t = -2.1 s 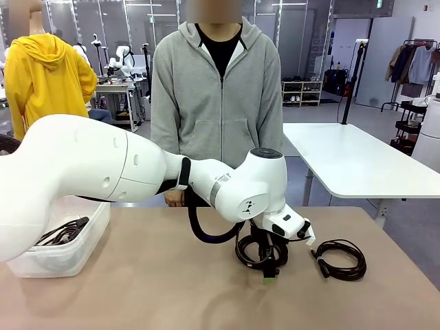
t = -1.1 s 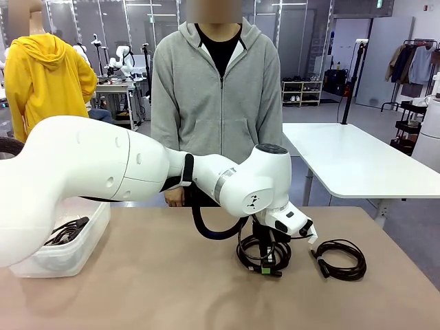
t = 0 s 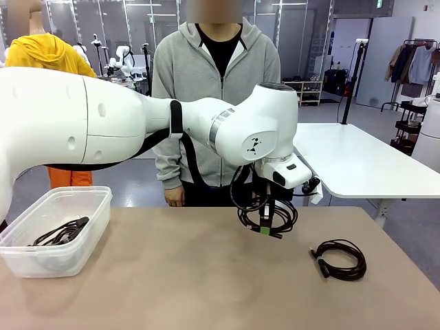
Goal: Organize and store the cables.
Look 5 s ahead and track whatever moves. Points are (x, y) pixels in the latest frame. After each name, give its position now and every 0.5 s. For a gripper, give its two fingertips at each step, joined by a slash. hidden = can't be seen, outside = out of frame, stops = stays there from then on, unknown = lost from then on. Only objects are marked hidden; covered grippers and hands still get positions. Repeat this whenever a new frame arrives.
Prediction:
coiled black cable: (267, 217) (263, 212) (246, 191) (185, 187) (124, 182) (119, 183) (98, 178) (62, 199) (62, 211) (64, 222) (63, 224)
robot's left gripper: (265, 230)/(265, 227) (264, 230)/(264, 227) (240, 208)/(240, 205) (161, 198)/(163, 194) (110, 204)/(112, 200) (115, 206)/(116, 202) (83, 199)/(85, 195) (37, 216)/(39, 212) (49, 231)/(50, 228) (48, 233)/(52, 221) (46, 237)/(52, 218)

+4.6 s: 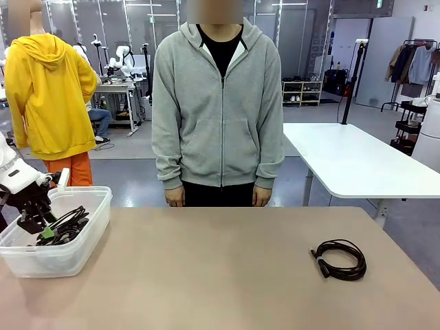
robot's left gripper: (47, 235)/(52, 220) (45, 237)/(52, 217) (45, 236)/(52, 213) (46, 237)/(53, 214) (46, 237)/(53, 214) (43, 222)/(49, 199) (9, 199)/(3, 180) outside stops
robot's right gripper: outside outside outside outside outside outside outside (411, 236)/(391, 246) (396, 236)/(374, 244) (378, 239)/(350, 243) (348, 248)/(317, 249)

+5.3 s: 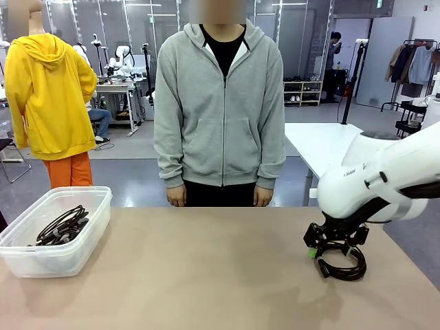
coiled black cable with grey tie: (340, 260) (340, 260) (340, 260) (340, 259) (341, 257) (347, 241) (345, 227) (300, 226) (240, 231) (219, 249) (205, 262)
robot's right gripper: (344, 253)/(313, 254) (335, 259)/(305, 259) (330, 261)/(303, 261) (325, 261)/(309, 261) (320, 259)/(316, 259) (325, 248)/(320, 248) (325, 228)/(321, 228) (282, 227)/(277, 227) (213, 231)/(209, 232) (186, 253)/(181, 254) (189, 265)/(180, 267)

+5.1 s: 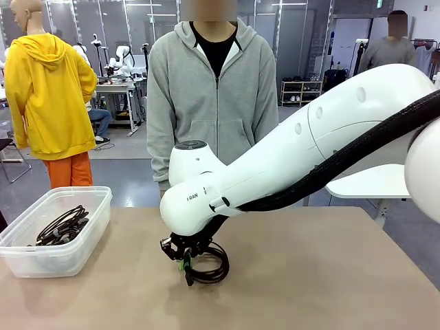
robot's left gripper: outside outside outside outside outside outside (86, 220)/(65, 207) (149, 246)/(128, 226) (160, 251)/(138, 232) (163, 254)/(141, 234) (187, 269)/(164, 250)
robot's right gripper: (190, 264)/(179, 266) (196, 255)/(173, 259) (244, 231)/(212, 234) (337, 223)/(316, 230) (403, 211)/(400, 231) outside outside stops

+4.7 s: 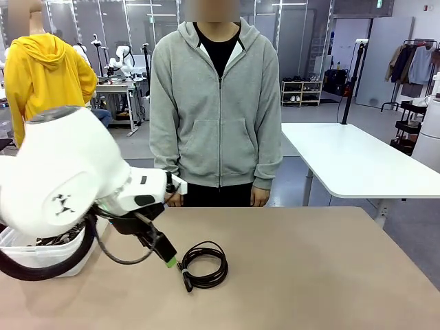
coiled black cable with grey tie: (203, 266) (203, 266) (203, 266) (203, 266) (203, 266) (204, 266) (204, 267) (202, 265) (204, 255) (205, 243) (201, 237)
robot's left gripper: (171, 262)/(150, 242) (189, 270)/(164, 252) (191, 257)/(156, 252) (194, 261)/(159, 268) (196, 268)/(164, 276) (196, 268)/(165, 276) (189, 272)/(174, 276) (185, 274)/(179, 275) (187, 254)/(182, 255) (187, 238)/(182, 238) (184, 237)/(178, 236)

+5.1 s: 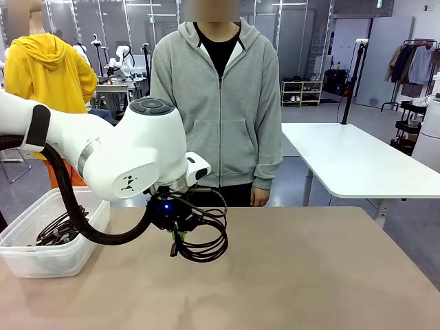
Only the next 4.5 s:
coiled black cable with grey tie: (200, 237) (154, 206) (77, 195) (66, 205) (64, 208) (65, 211) (65, 219) (65, 223) stops
robot's left gripper: (183, 236)/(178, 236) (139, 206)/(135, 206) (62, 194)/(58, 194) (30, 211)/(25, 212) (47, 210)/(42, 210) (47, 212)/(42, 212) (49, 212)/(38, 214) (56, 210)/(30, 212) (56, 207)/(26, 210) (57, 207)/(27, 210)

